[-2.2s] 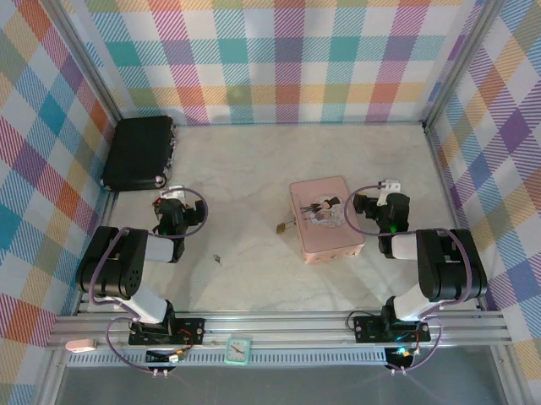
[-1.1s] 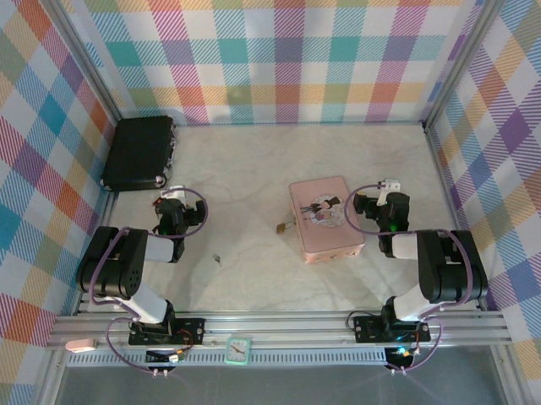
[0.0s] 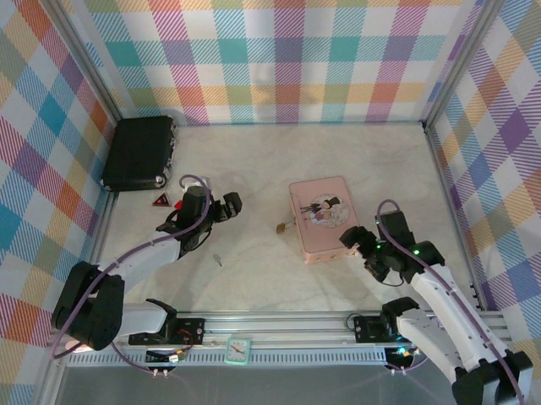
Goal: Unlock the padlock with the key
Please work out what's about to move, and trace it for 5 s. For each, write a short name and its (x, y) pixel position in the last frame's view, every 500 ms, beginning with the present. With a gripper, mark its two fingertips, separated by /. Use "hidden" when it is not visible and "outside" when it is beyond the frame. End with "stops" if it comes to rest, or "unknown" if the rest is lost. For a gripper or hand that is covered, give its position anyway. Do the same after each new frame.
pink tin box: (326, 219) (323, 215) (311, 204) (294, 189) (278, 177) stops
brass padlock: (283, 227) (283, 226) (282, 222) (280, 217) stops
robot's left gripper: (209, 206)/(234, 198) (209, 202)/(235, 194) (202, 202)/(228, 193) (196, 205)/(223, 195) (190, 227)/(217, 217) (202, 252)/(216, 248) (209, 253)/(220, 251) (229, 246)/(229, 246) (222, 245)/(234, 243) (212, 252)/(220, 251) (218, 253)/(218, 253)
robot's right gripper: (344, 242)/(365, 264) (327, 230)/(347, 251) (323, 205)/(345, 224) (311, 183)/(334, 193) (297, 173)/(314, 174) (299, 164)/(321, 164) (310, 203)/(335, 206) (314, 201)/(340, 204) (315, 202)/(341, 204) stops

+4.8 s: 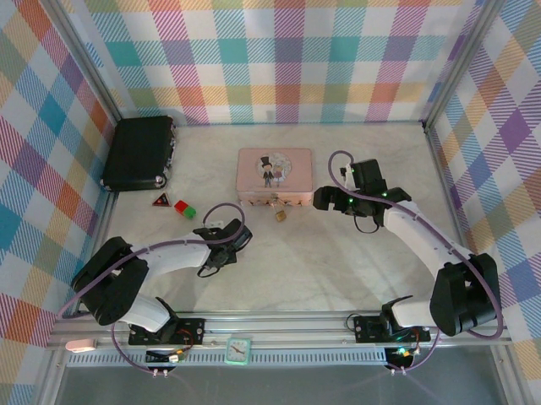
robot's left gripper: (214, 254)/(219, 253) (248, 240)/(248, 240) (270, 240)/(290, 244) (224, 224)/(245, 216) (210, 218)/(230, 207) (205, 219)/(224, 207) (213, 220)/(231, 209) (211, 222)/(229, 209) (208, 221)/(226, 208) (209, 221)/(227, 208) (229, 217)/(246, 205)
robot's right gripper: (318, 200)/(344, 204) (318, 201)/(345, 205) (327, 209)/(353, 214) (284, 249)/(303, 246) (272, 256)/(282, 248) (280, 251)/(284, 249) (294, 251)/(299, 251) (275, 240)/(286, 238) (280, 244)/(287, 242) (284, 240)/(284, 240) (289, 216)/(289, 216)

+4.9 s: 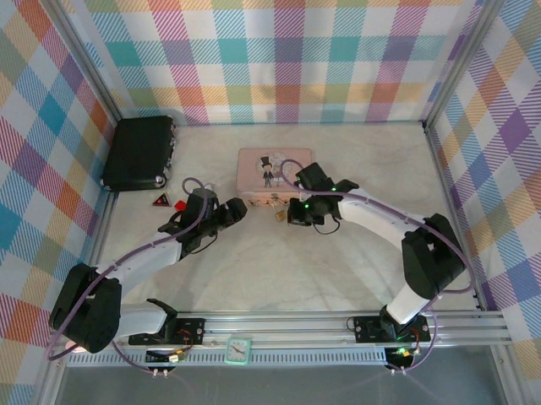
robot's left gripper: (224, 216)/(242, 206) (249, 217)/(259, 198) (267, 215)/(271, 194) (268, 213)/(269, 195) (263, 209)/(264, 204) (259, 196)/(259, 196) (257, 178)/(257, 178) (259, 173)/(259, 173) (261, 176)/(261, 176) (252, 178)/(262, 171) (256, 176)/(264, 170)
robot's right gripper: (290, 221)/(290, 221) (285, 209)/(285, 209) (270, 206)/(270, 206) (267, 206)/(267, 206) (268, 208)/(268, 208) (266, 204)/(280, 205) (267, 199)/(276, 201) (257, 198)/(261, 199) (259, 195)/(262, 196) (269, 196)/(269, 196) (277, 199)/(277, 199)

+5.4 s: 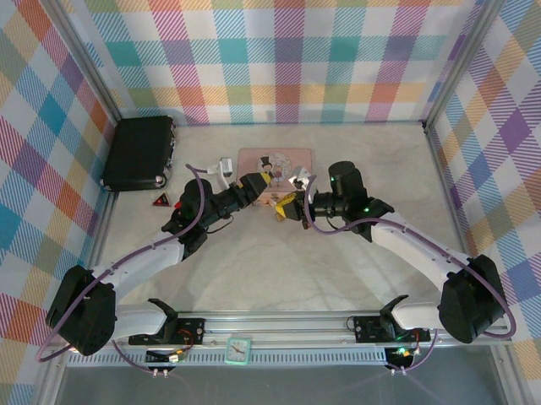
robot's left gripper: (261, 184)/(269, 177) (261, 192)/(269, 183) (267, 195)/(273, 185) (270, 193)/(276, 184) (273, 187)/(273, 187) (269, 177)/(269, 177) (273, 169)/(273, 169) (275, 169)/(275, 169) stops
robot's right gripper: (278, 206)/(278, 206) (279, 205)/(279, 204) (278, 196)/(278, 195) (274, 194)/(274, 194) (273, 197)/(273, 197) (284, 193)/(301, 178) (283, 183)/(291, 182) (278, 182)/(280, 182) stops

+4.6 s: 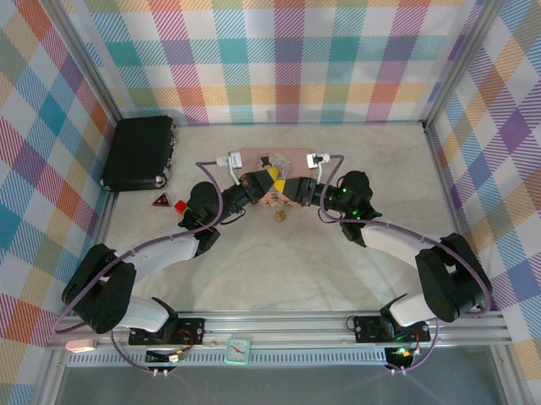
pink tin box: (275, 176) (275, 176) (275, 176) (275, 176) (275, 176) (273, 176) (270, 175) (269, 174) (268, 171) stops
brass padlock: (280, 214) (280, 214) (280, 214) hidden hidden hidden hidden (286, 209) (287, 206) stops
small silver key: hidden hidden (284, 199) (304, 209) (313, 215) (318, 220) (312, 224) (301, 223) (298, 215) (294, 212) (292, 210)
robot's left gripper: (277, 170)/(277, 170) (275, 168)/(279, 168) (243, 185)/(258, 175) (263, 214)/(285, 208) (269, 214)/(285, 211) (279, 209)/(281, 208) (283, 208)/(285, 208) (284, 205)/(285, 204) (285, 202)/(286, 201) stops
robot's right gripper: (276, 183)/(277, 182) (276, 183)/(276, 183) (286, 199)/(286, 199) (312, 211)/(312, 211) (323, 219)/(323, 219) (322, 219)/(323, 219) (315, 227)/(315, 227) (303, 223)/(303, 223) (299, 215)/(299, 215) (297, 215)/(297, 215) (294, 212)/(294, 212)

